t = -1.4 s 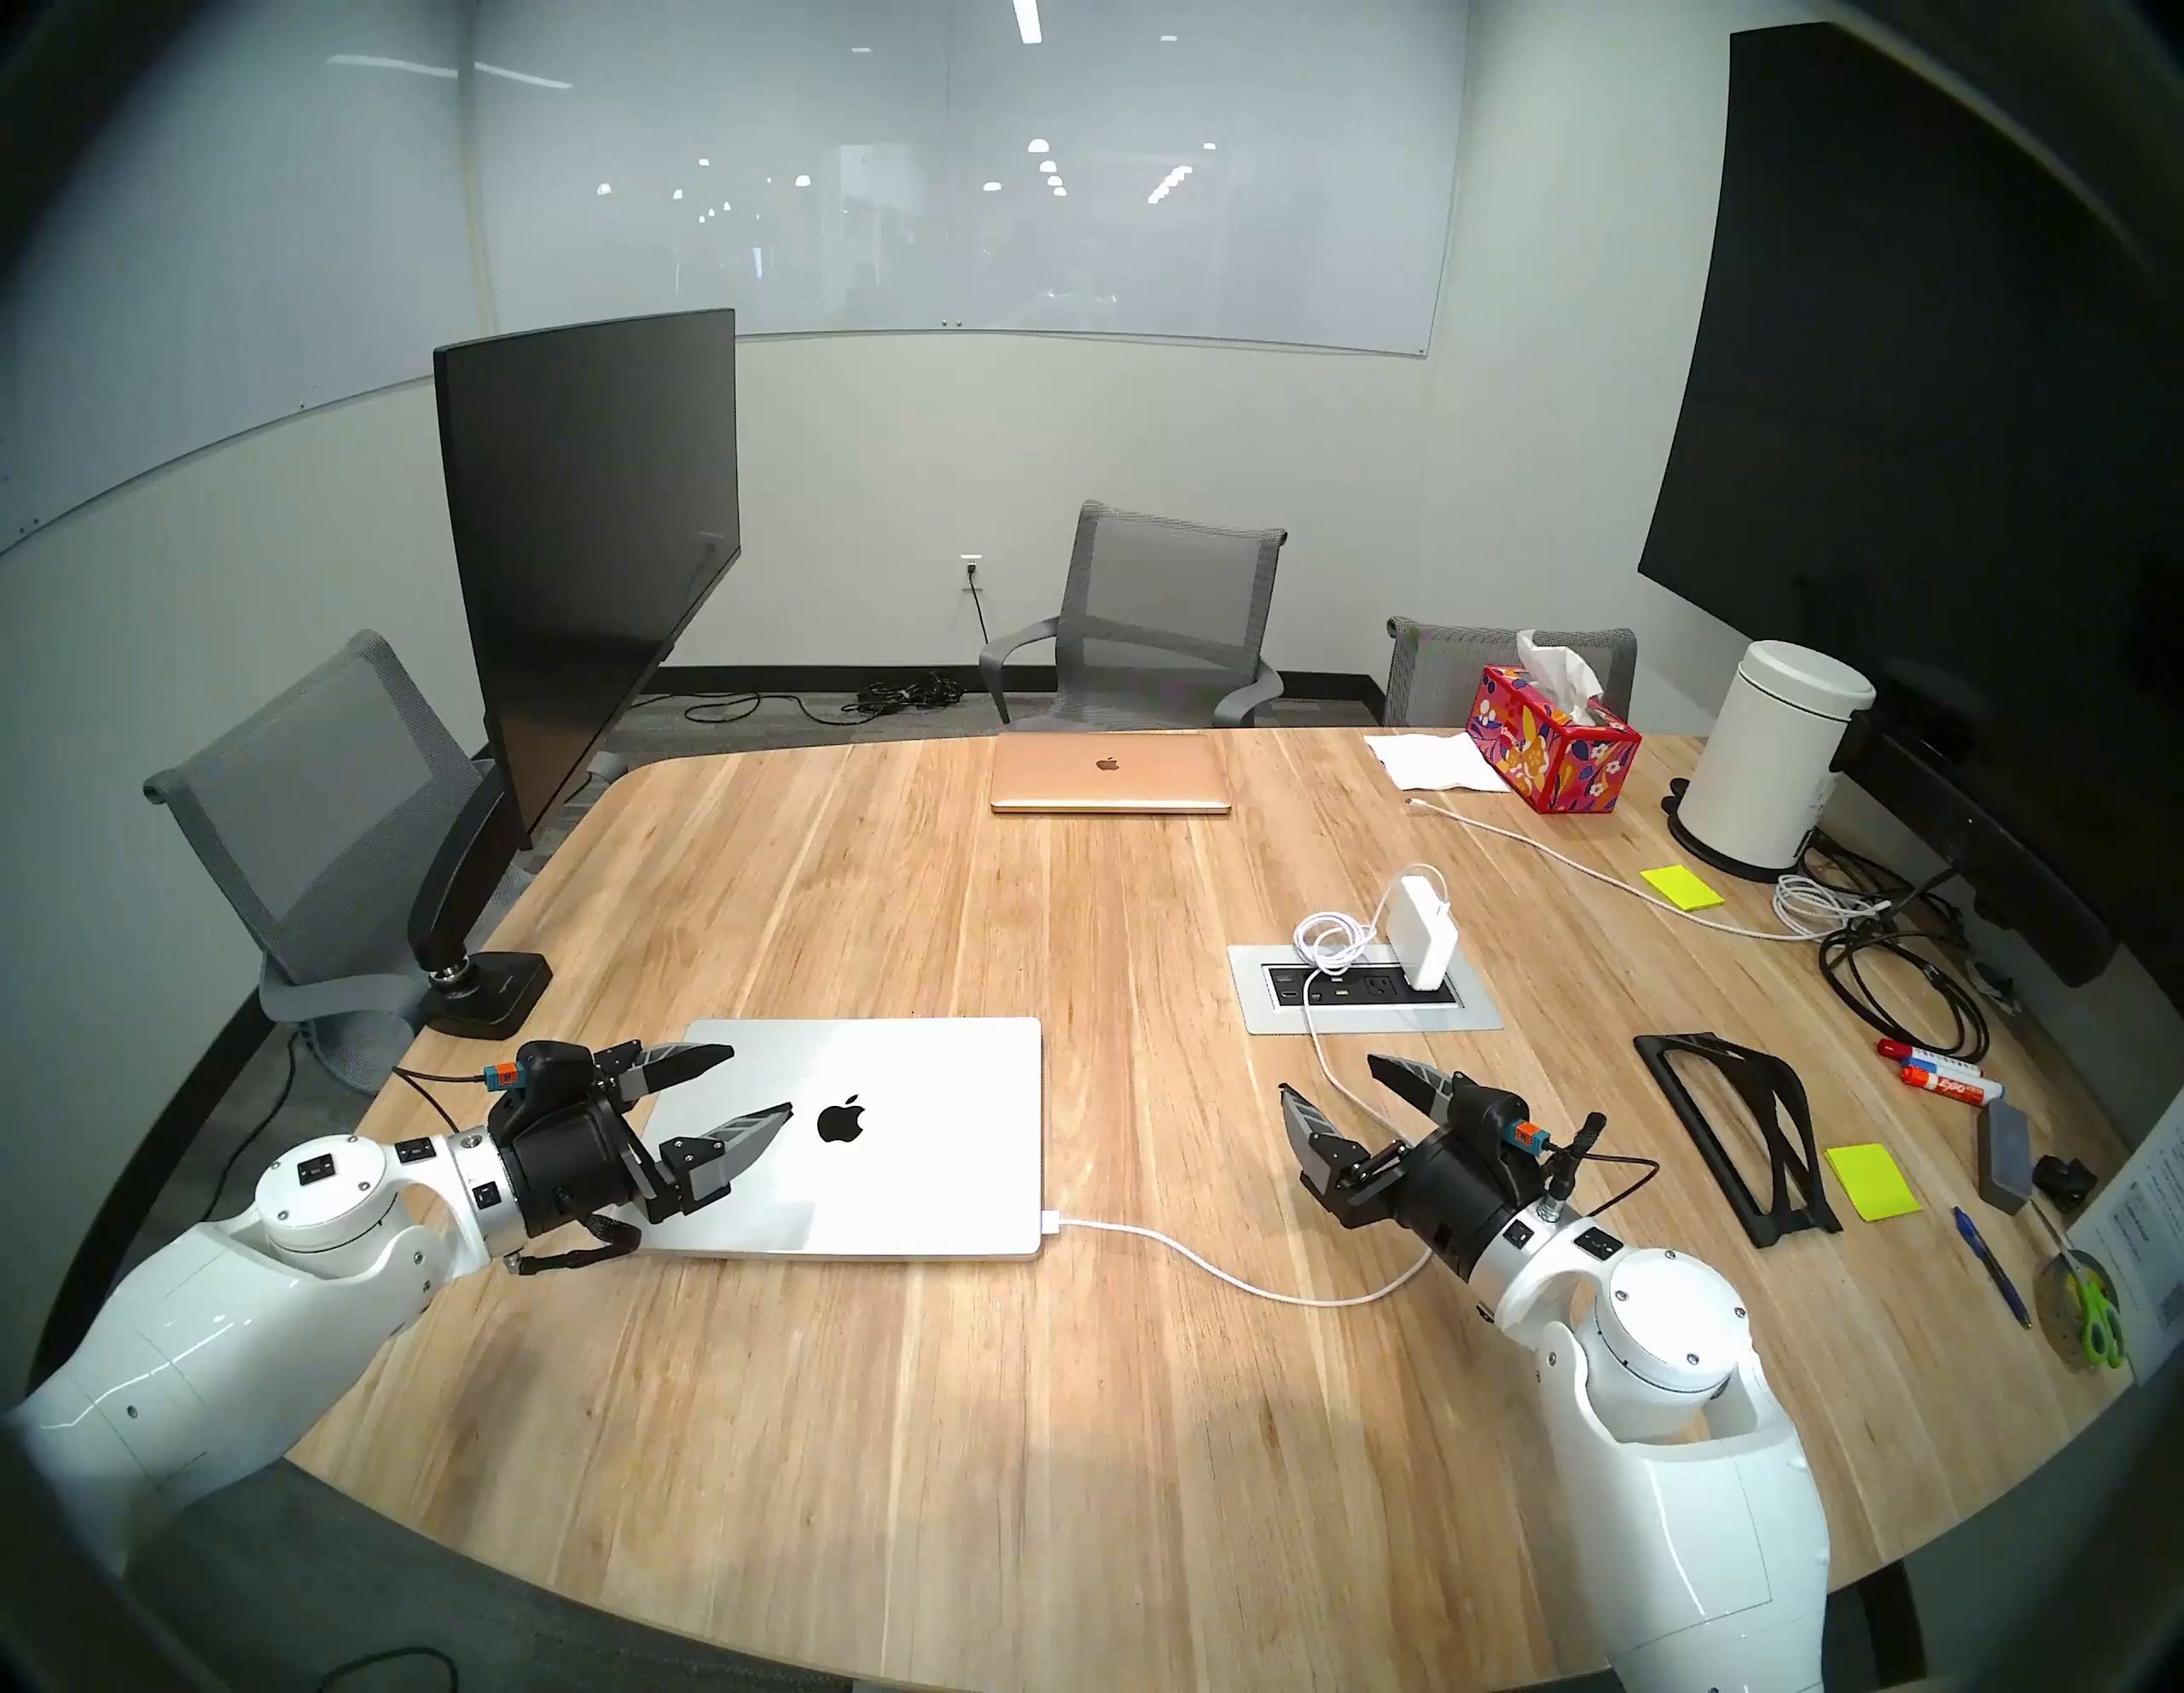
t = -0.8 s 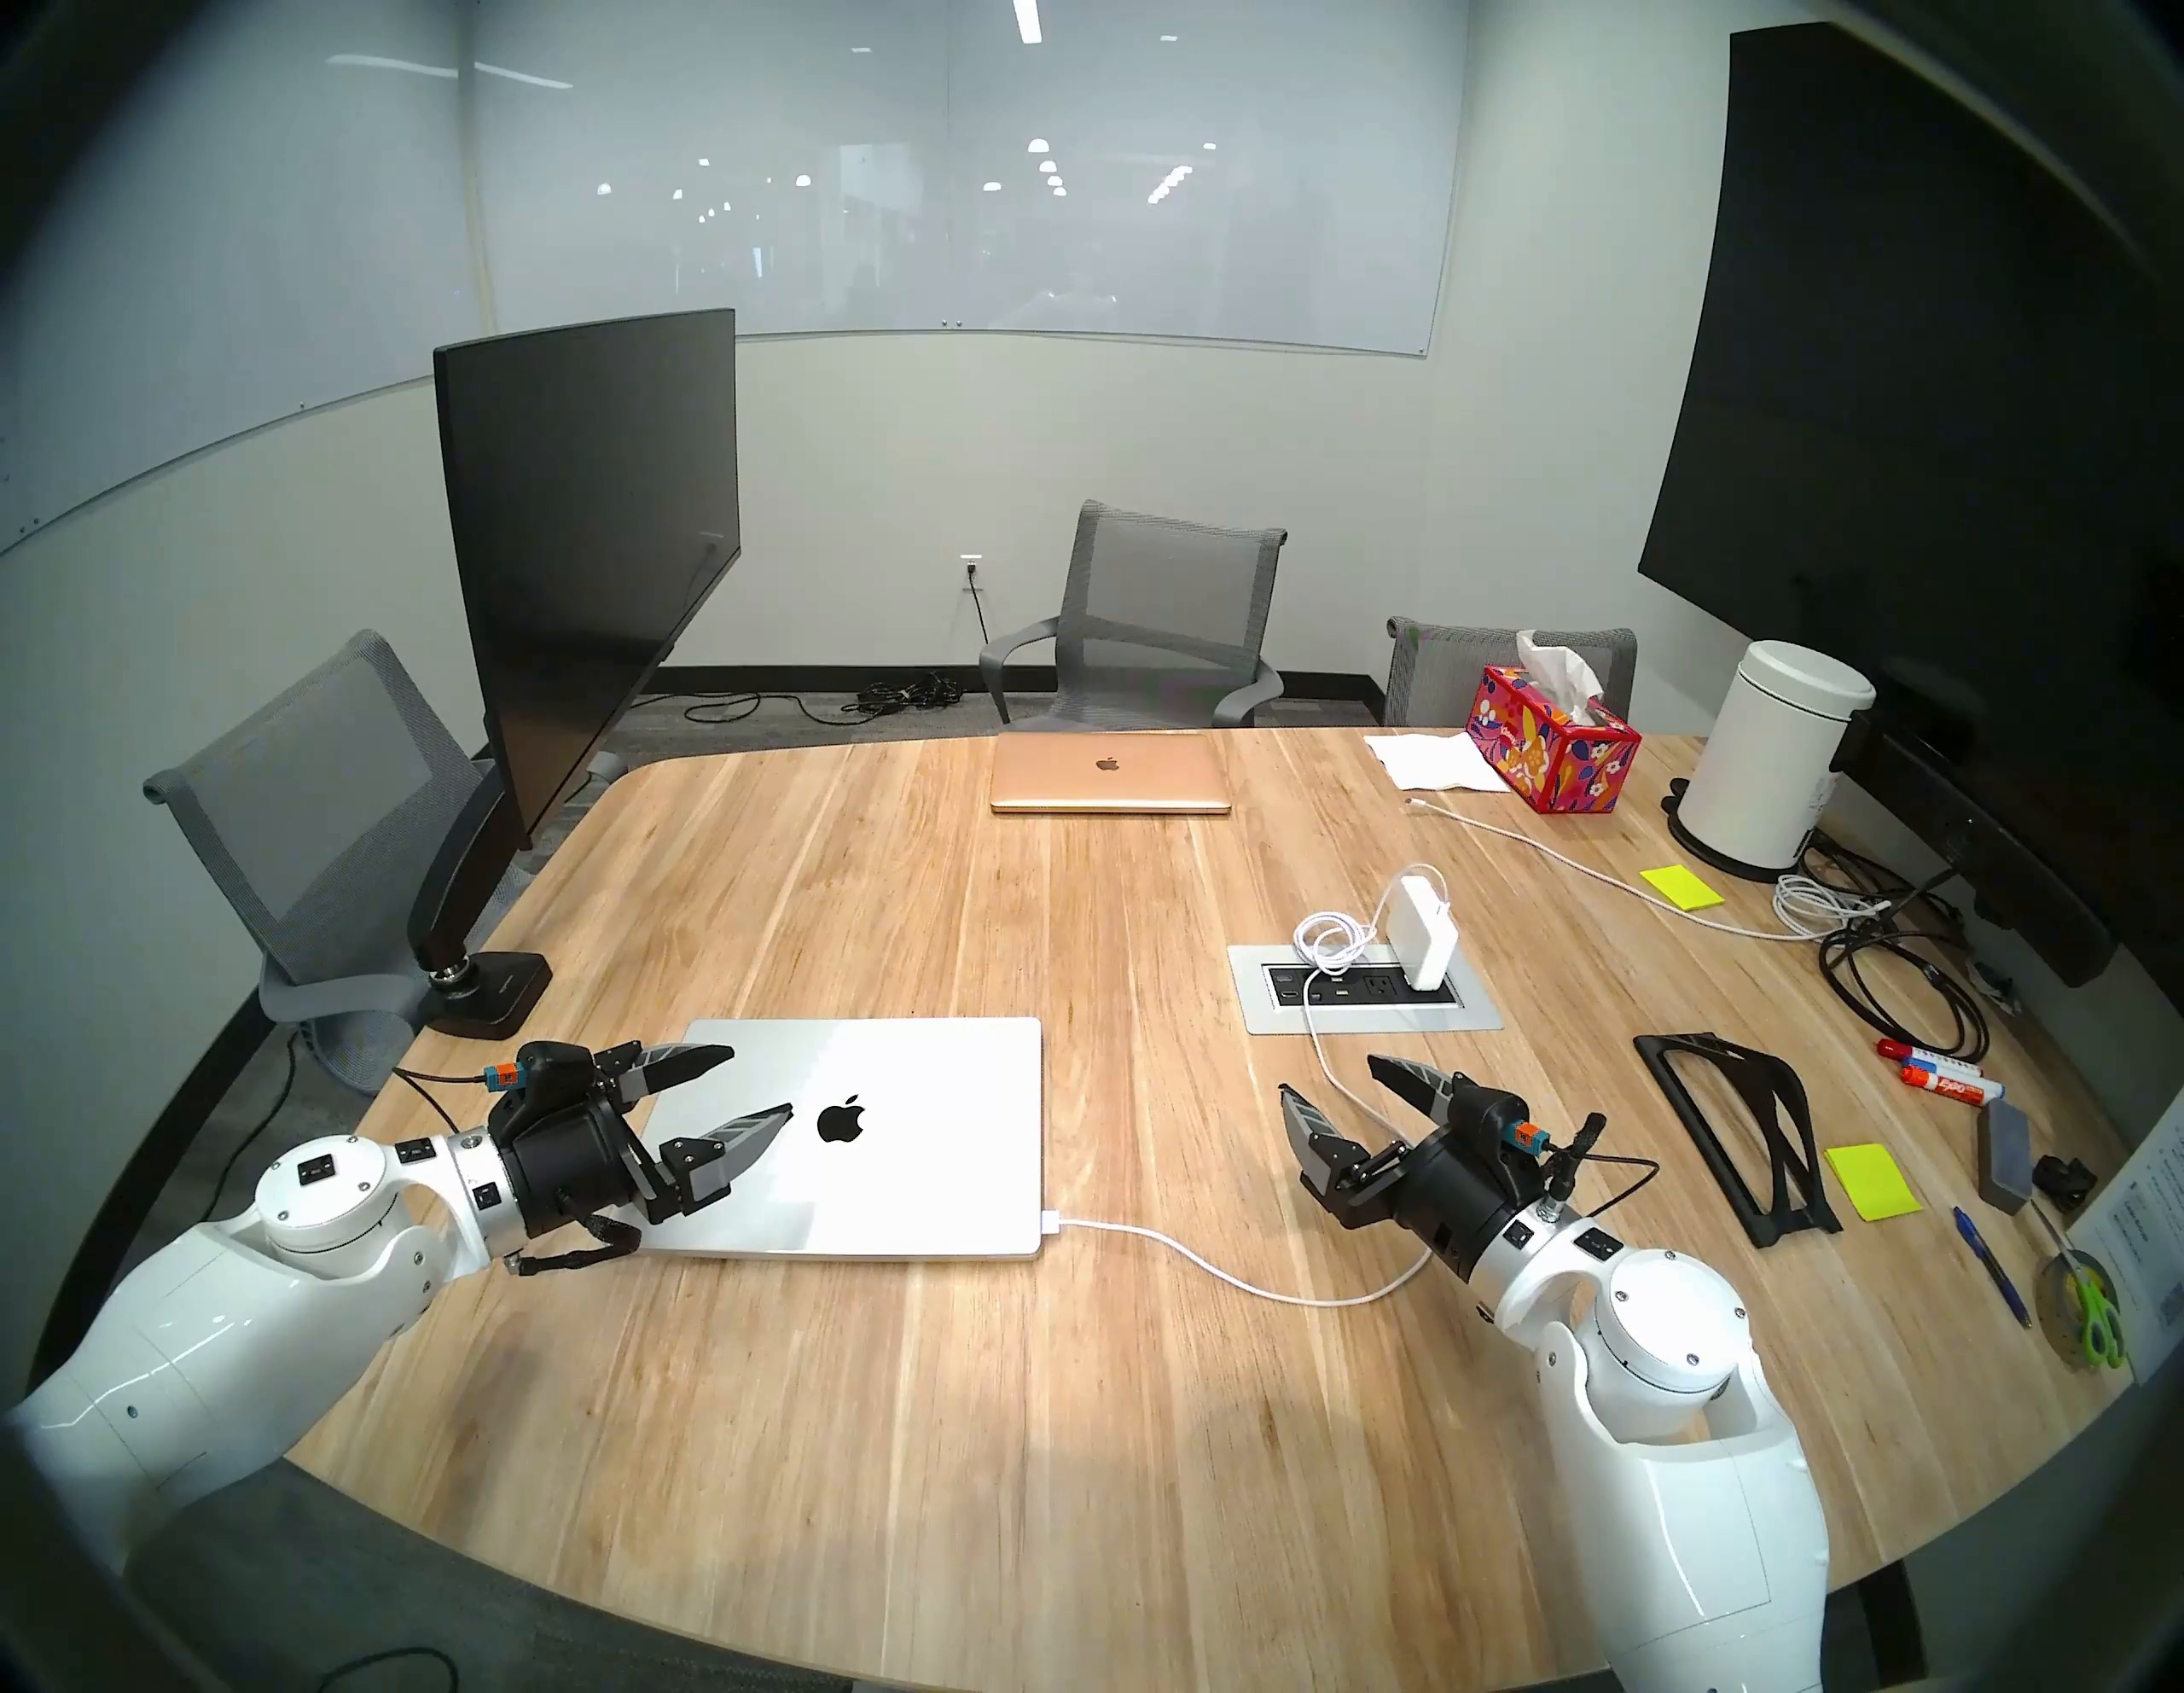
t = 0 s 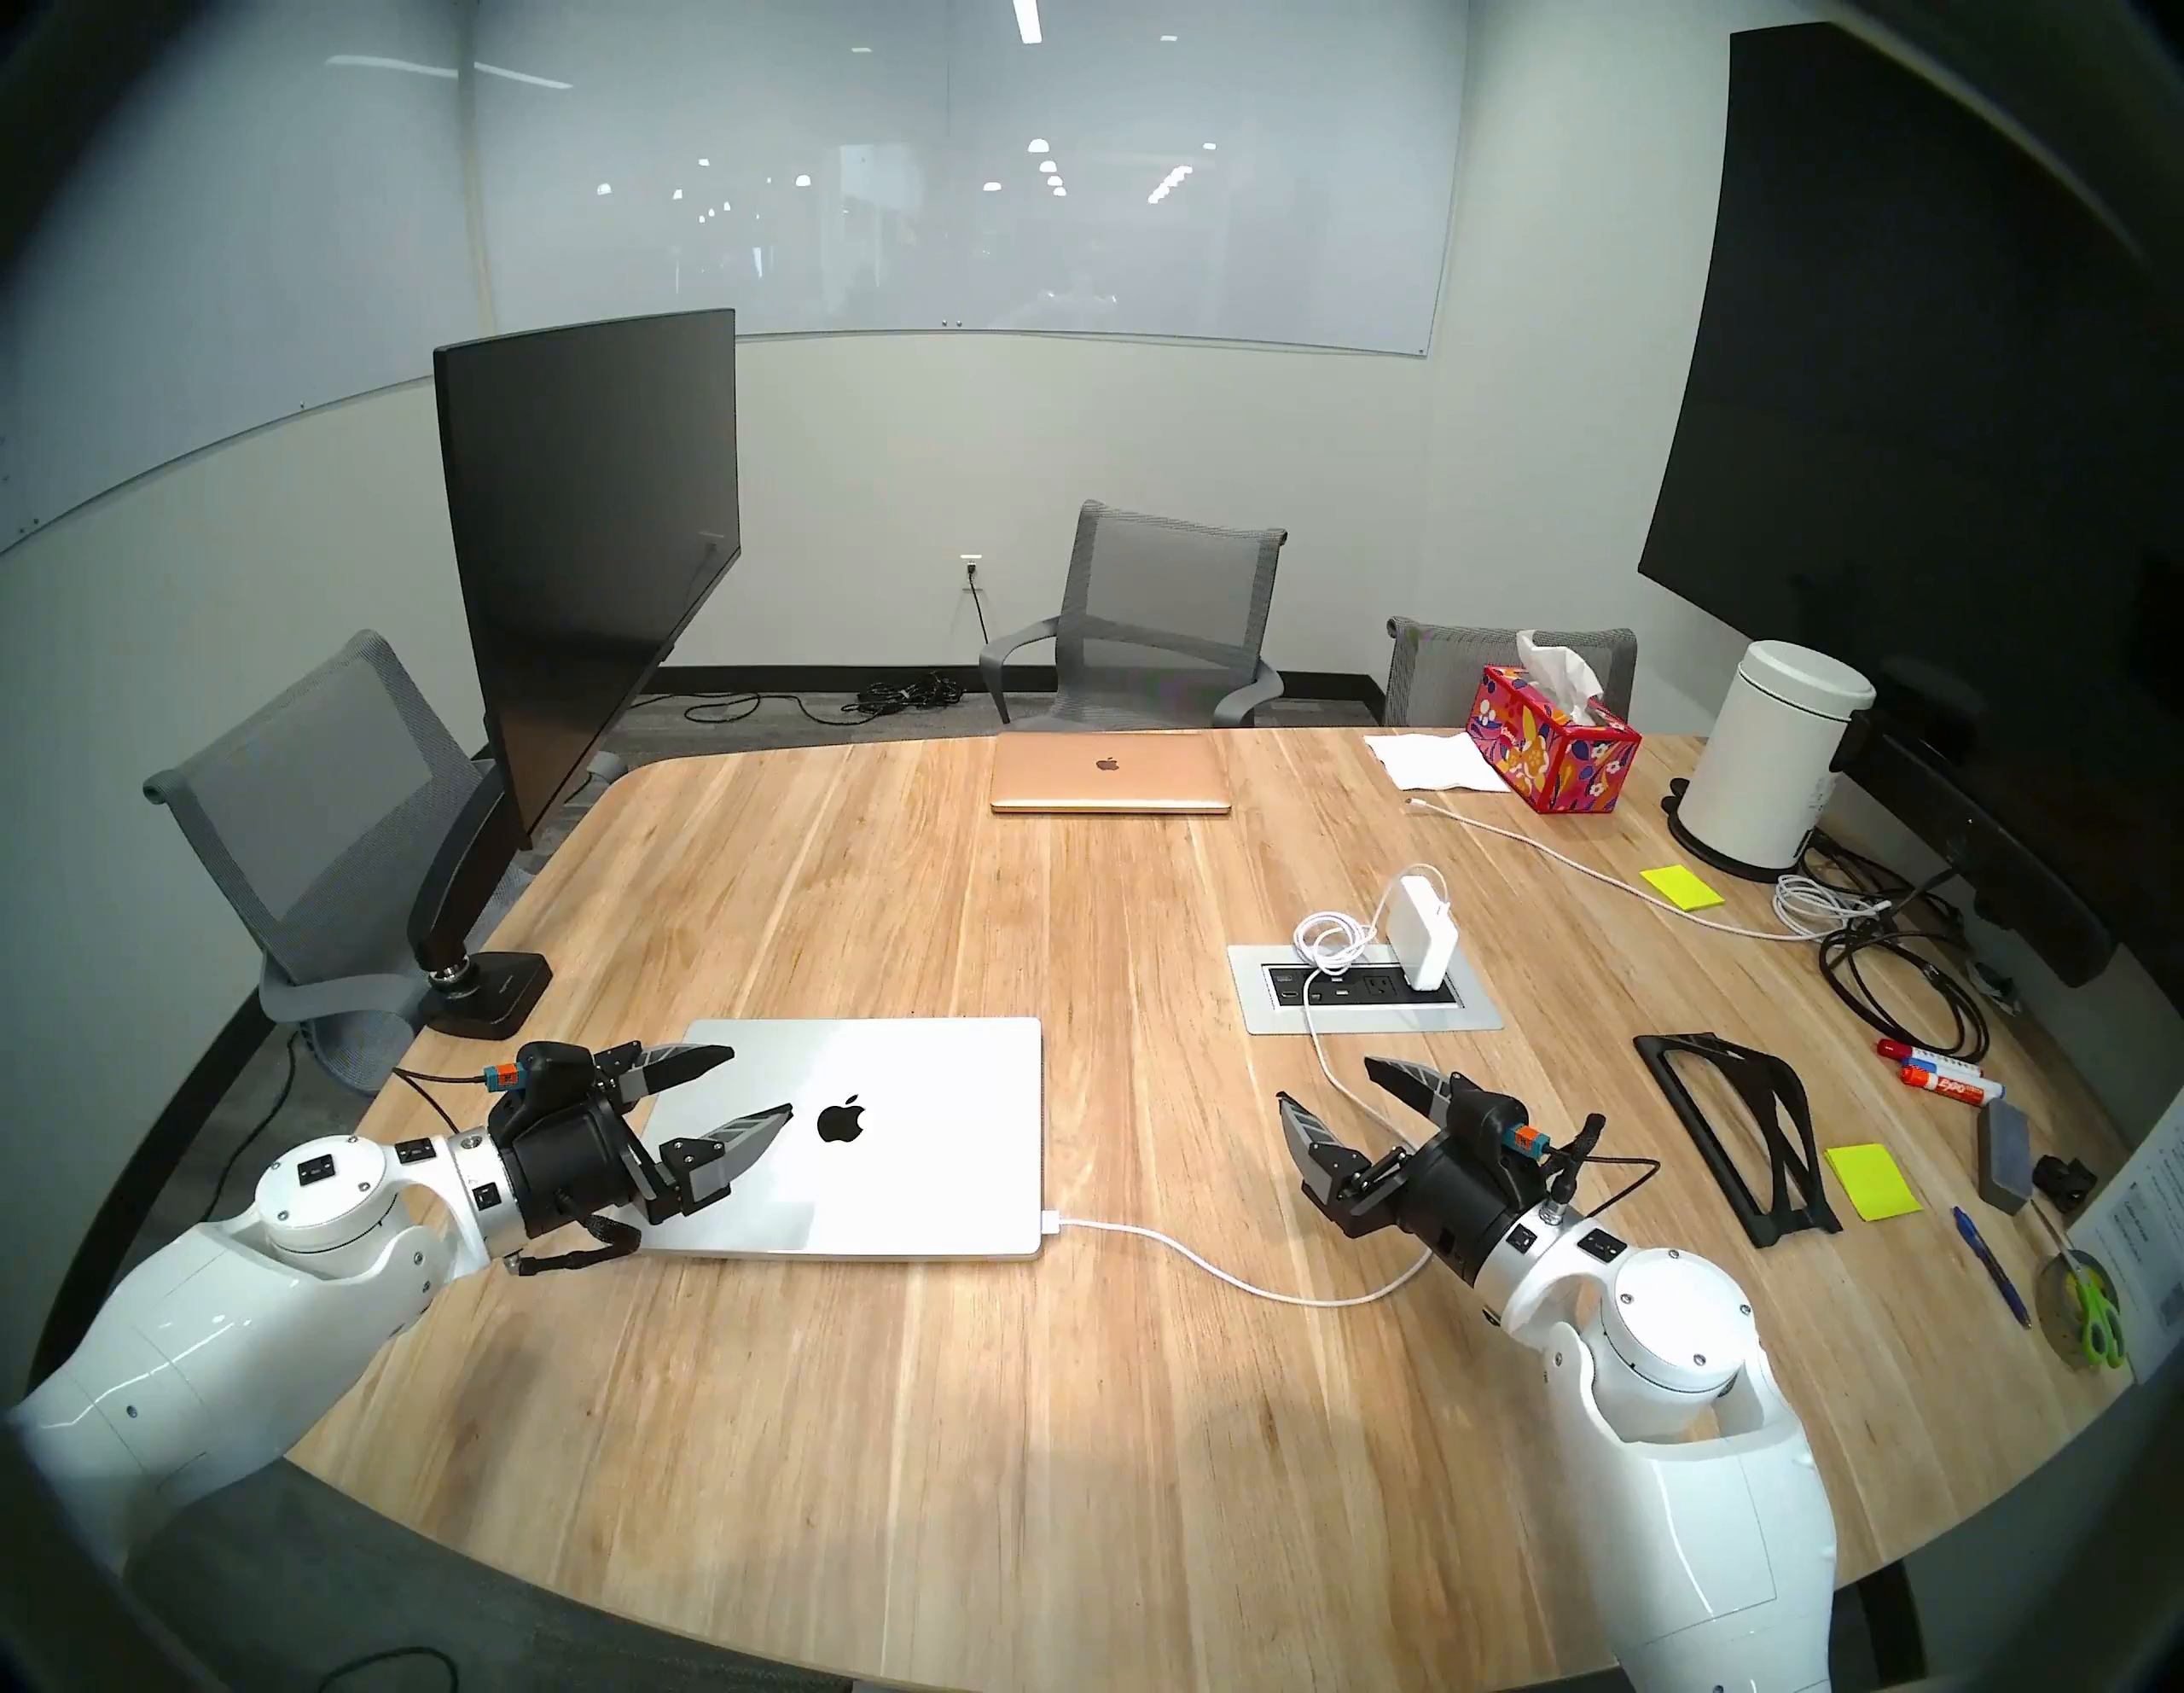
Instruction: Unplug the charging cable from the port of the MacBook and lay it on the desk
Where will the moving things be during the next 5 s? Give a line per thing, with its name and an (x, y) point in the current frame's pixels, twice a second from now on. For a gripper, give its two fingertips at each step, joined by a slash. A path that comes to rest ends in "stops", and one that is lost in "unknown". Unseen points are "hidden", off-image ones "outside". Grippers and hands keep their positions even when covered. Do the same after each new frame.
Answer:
robot's right gripper: (1363, 1066)/(1283, 1103) (1356, 1069)/(1289, 1122) (1306, 1094)/(1255, 1167) (1258, 1142)/(1227, 1234) (1237, 1179)/(1221, 1276) (1187, 1201)/(1180, 1306) (1172, 1216)/(1167, 1321) (1171, 1208)/(1164, 1309) (1166, 1238)/(1166, 1242) (1164, 1195)/(1164, 1198) (1183, 1159)/(1183, 1163)

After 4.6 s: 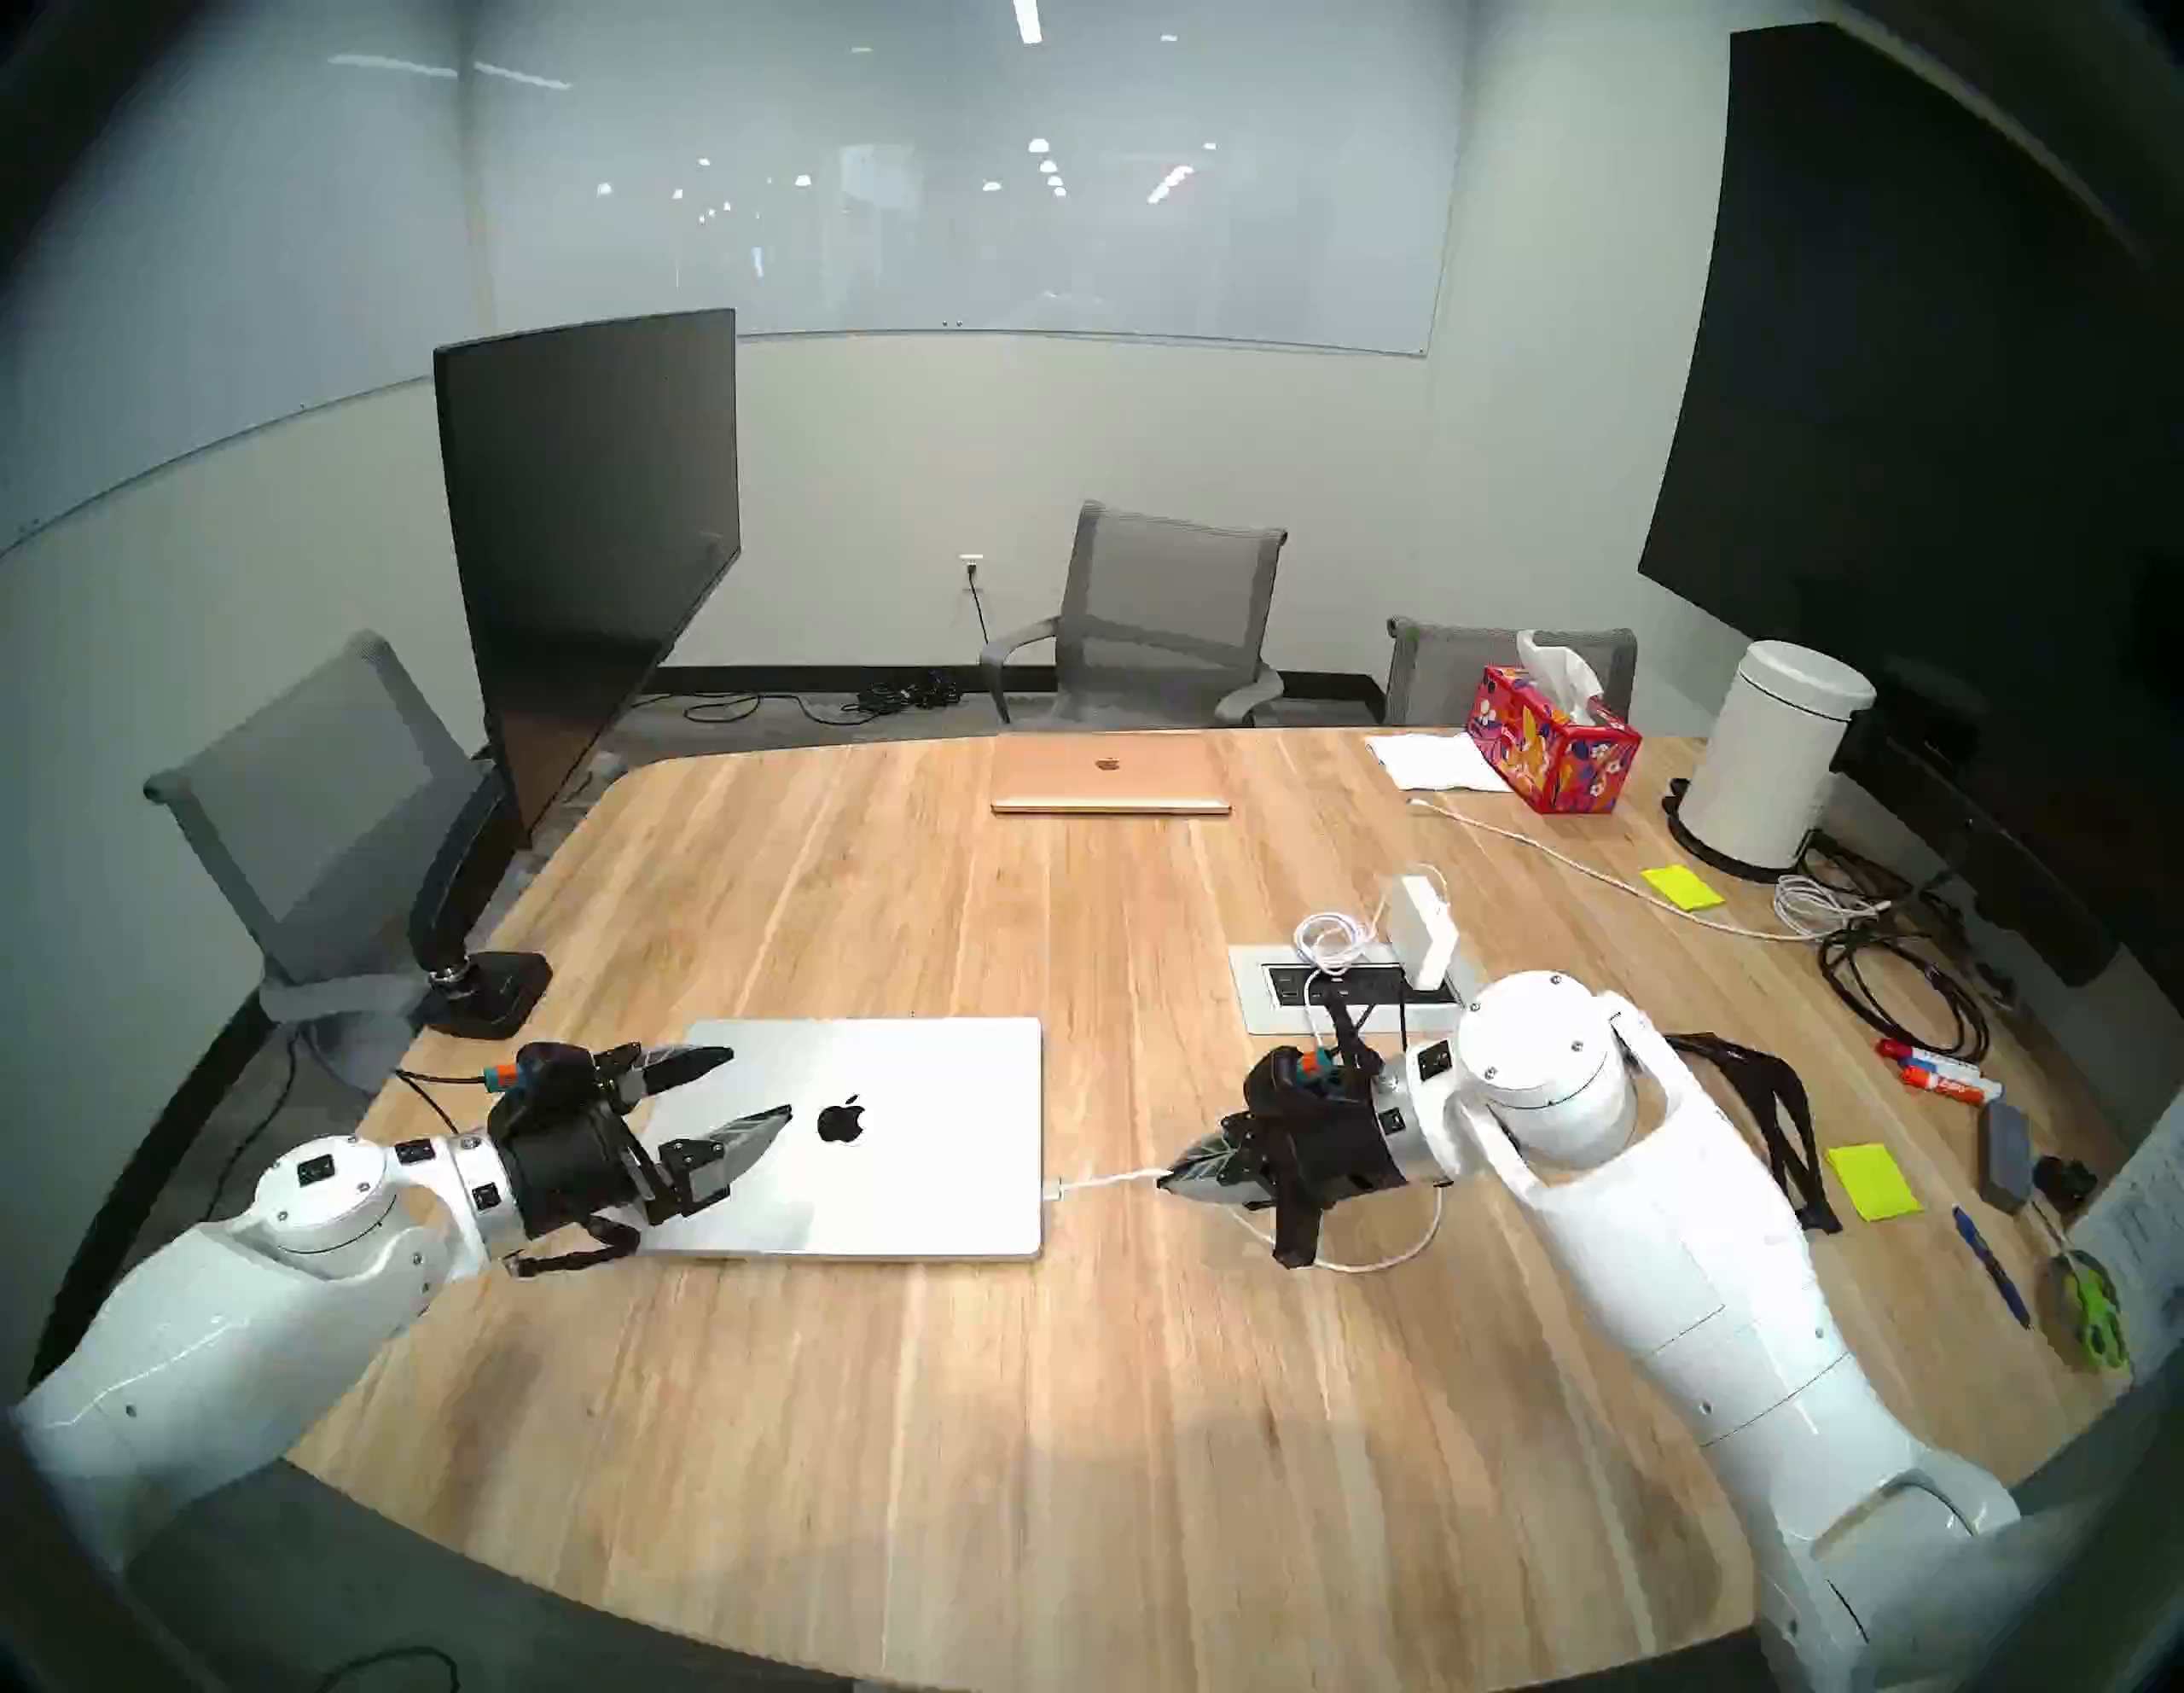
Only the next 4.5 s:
white charging cable: (1310, 1096) (1317, 1089) (1341, 1082) (1365, 1076) (1375, 1073) (1374, 1077) (1369, 1083) stops
robot's right gripper: (1169, 1183)/(1168, 1187) (1189, 1155)/(1188, 1159) (1259, 1139)/(1259, 1142) (1327, 1130)/(1326, 1133) (1344, 1123)/(1343, 1126) (1328, 1126)/(1325, 1130) (1344, 1093)/(1316, 1133) (1375, 1051)/(1323, 1111) (1391, 1022)/(1329, 1062) (1398, 1002)/(1327, 1034)

